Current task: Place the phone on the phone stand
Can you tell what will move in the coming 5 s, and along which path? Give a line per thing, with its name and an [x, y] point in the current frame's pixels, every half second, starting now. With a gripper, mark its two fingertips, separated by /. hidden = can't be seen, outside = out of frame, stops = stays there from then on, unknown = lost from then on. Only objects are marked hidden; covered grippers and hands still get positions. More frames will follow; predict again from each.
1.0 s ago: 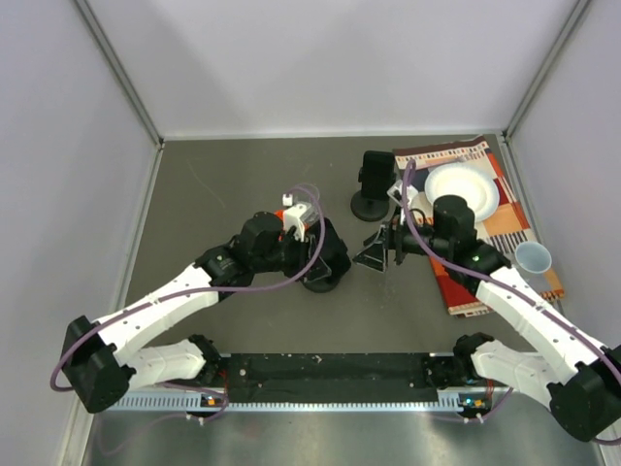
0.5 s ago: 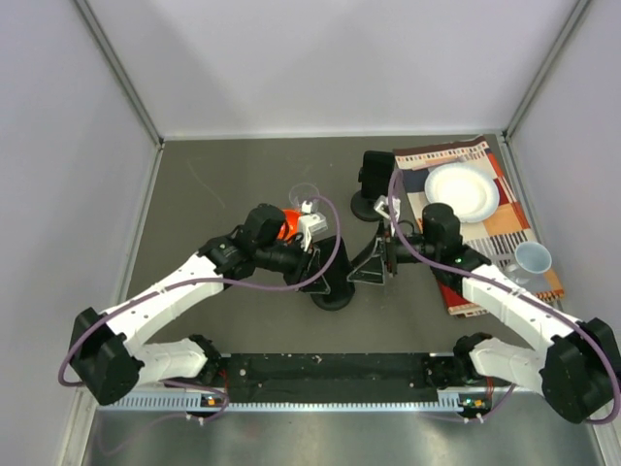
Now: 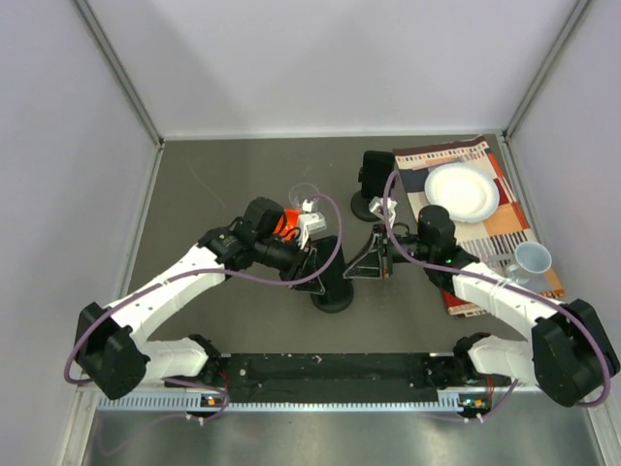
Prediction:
black phone: [329, 260] [328, 259] [326, 258] [334, 248] [338, 247] [340, 249] [341, 248] [322, 254] [286, 232] [249, 208] [220, 186]
black phone stand: [331, 285] [330, 285] [328, 284] [334, 279] [337, 277] [340, 277] [341, 276] [322, 283] [289, 259] [256, 233] [229, 208]
robot's left gripper: [322, 287]/[325, 291] [318, 278]/[327, 289] [295, 243]/[316, 251] [310, 235]/[346, 237] [313, 242]/[352, 243] [318, 240]/[352, 242] [322, 238]/[353, 242] [307, 243]/[339, 247] [243, 235]/[275, 232] [193, 198]/[223, 188] [195, 171]/[221, 160]
robot's right gripper: [343, 271]/[343, 270] [342, 270]/[343, 269] [342, 270]/[342, 269] [346, 267]/[348, 265] [349, 266]/[350, 265] [351, 266]/[352, 265] [358, 271]/[376, 259] [378, 258]/[401, 246] [379, 259]/[402, 248] [381, 260]/[405, 249] [385, 261]/[411, 250]

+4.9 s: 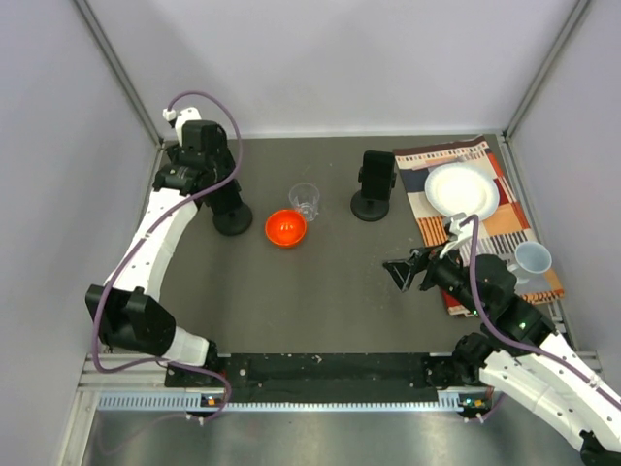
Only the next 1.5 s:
black phone: [220, 186] [219, 179] [217, 172] [217, 172]
robot's left gripper: [196, 173]/[222, 162] [192, 165]/[217, 153] [191, 160]/[222, 147] [172, 131]/[207, 114]

